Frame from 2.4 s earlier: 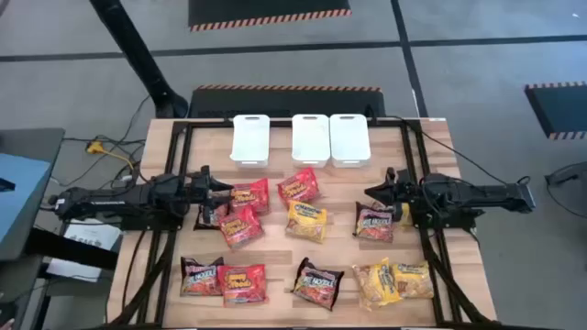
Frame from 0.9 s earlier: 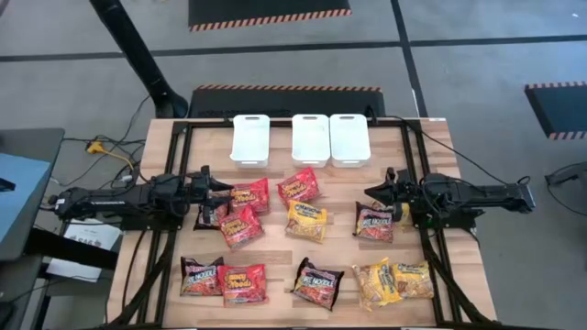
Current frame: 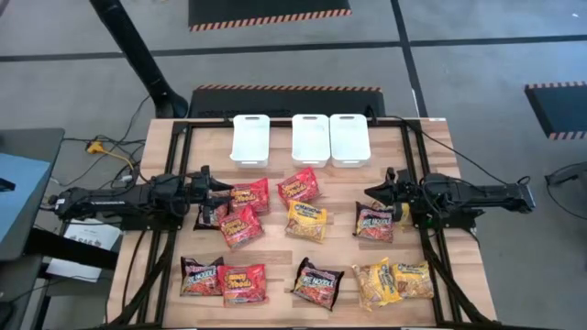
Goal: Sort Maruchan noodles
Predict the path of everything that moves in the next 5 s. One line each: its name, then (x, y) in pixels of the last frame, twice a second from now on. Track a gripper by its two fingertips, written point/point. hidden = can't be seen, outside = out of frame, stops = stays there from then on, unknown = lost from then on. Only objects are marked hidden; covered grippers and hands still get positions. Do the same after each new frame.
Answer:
robot's left gripper: (234, 189)/(235, 198) (234, 189)/(235, 197) (234, 189)/(235, 197) (233, 185)/(235, 191) (232, 180)/(234, 185) stops
robot's right gripper: (364, 192)/(364, 190) (364, 192)/(364, 190) (364, 192)/(364, 190) (366, 188)/(366, 186) (369, 185)/(368, 184) (375, 179)/(374, 177) (383, 173)/(380, 166) (396, 160)/(396, 148) (379, 174)/(384, 162) (371, 197)/(376, 187) (366, 207)/(373, 197)

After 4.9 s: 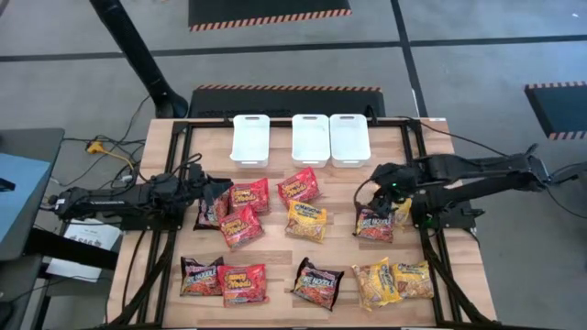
black noodle packet: (374, 223) (374, 223) (373, 223) (372, 223) (371, 223) (363, 188) (355, 152) (351, 124) (351, 121) (350, 126) (349, 128)
robot's right gripper: (367, 206)/(373, 196) (370, 216)/(376, 205) (372, 219)/(377, 207) (374, 219)/(376, 215) (369, 215)/(369, 215) (359, 188)/(359, 187) (357, 144)/(357, 143) (353, 113)/(353, 113) (350, 117)/(350, 117) stops

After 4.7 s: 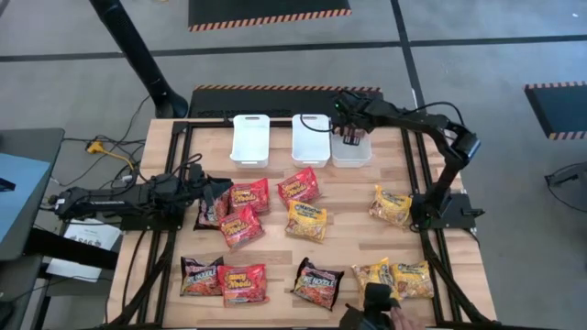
robot's left gripper: (231, 181)/(233, 184) (232, 181)/(233, 184) (232, 181)/(233, 184) (231, 180)/(233, 184) (232, 182)/(234, 187) (230, 177)/(230, 182) (219, 171)/(218, 177) (219, 179)/(222, 185) (226, 200)/(229, 207) (228, 208)/(232, 215) (232, 215)/(236, 221)
robot's right gripper: (350, 118)/(350, 118) (350, 120)/(351, 114) (353, 121)/(355, 113) (347, 124)/(351, 116) (339, 136)/(346, 130) (324, 167)/(331, 159) stops

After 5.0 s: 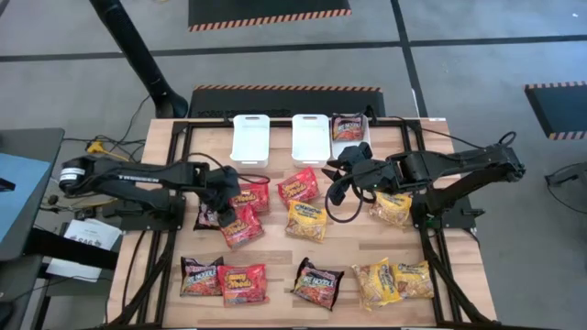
red Saucy Noods packet: (240, 226) (241, 228) (244, 231) (247, 227) (248, 214) (246, 220) (246, 226) (246, 230) (247, 236) (248, 241) (250, 242)
robot's left gripper: (232, 215)/(236, 221) (234, 221)/(237, 227) (239, 224)/(239, 224) (244, 223)/(244, 223) (243, 214)/(243, 214) (242, 220)/(242, 220) (241, 224)/(241, 225) (240, 222)/(241, 228) (241, 231)/(242, 236) (243, 237)/(244, 240) (246, 237)/(246, 237)

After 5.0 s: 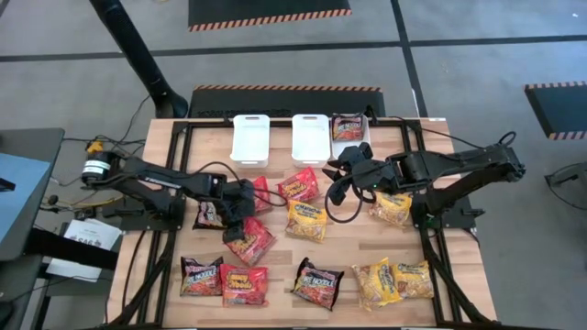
red Saucy Noods packet: (250, 242) (253, 232) (252, 224) (249, 228) (249, 229) (251, 234) (255, 231) (258, 218) stops
robot's left gripper: (246, 237)/(246, 237) (248, 229)/(248, 229) (249, 222)/(249, 222) (248, 223)/(248, 224) (248, 226)/(248, 231) (249, 227)/(249, 227) (253, 222)/(253, 222) (258, 210)/(258, 210) stops
robot's right gripper: (322, 170)/(328, 163) (323, 170)/(329, 163) (324, 168)/(330, 161) (324, 167)/(330, 160) (324, 167)/(331, 160) (324, 167)/(331, 160) (324, 167)/(331, 160) (321, 176)/(327, 168) (304, 175)/(308, 165) (285, 190)/(285, 179) (275, 204)/(274, 194)

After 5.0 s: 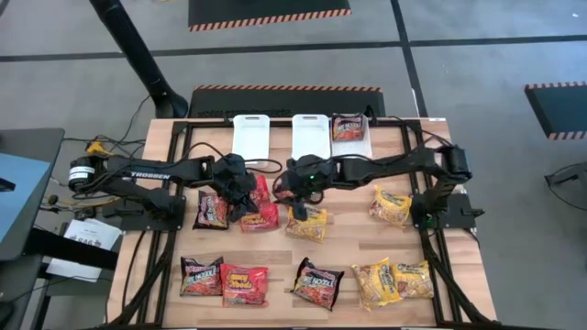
red Saucy Noods packet: (259, 215) (259, 215) (262, 215) (262, 215) (263, 215) (266, 221) (268, 222) (268, 216) (270, 203) (275, 176) (283, 151)
robot's left gripper: (258, 211)/(258, 211) (259, 211)/(259, 211) (262, 208)/(262, 208) (262, 208)/(262, 208) (262, 209)/(262, 209) (264, 207)/(264, 207) (264, 207)/(264, 207) (265, 206)/(265, 206) (261, 193)/(261, 193) (257, 183)/(257, 183) (255, 169)/(255, 169)
robot's right gripper: (275, 204)/(274, 194) (267, 210)/(266, 200) (267, 208)/(266, 197) (270, 207)/(270, 197) (269, 211)/(269, 201) (273, 217)/(274, 208) (278, 214)/(278, 214) (278, 213)/(278, 213) (277, 205)/(277, 205) (283, 175)/(283, 175) (307, 133)/(307, 133)

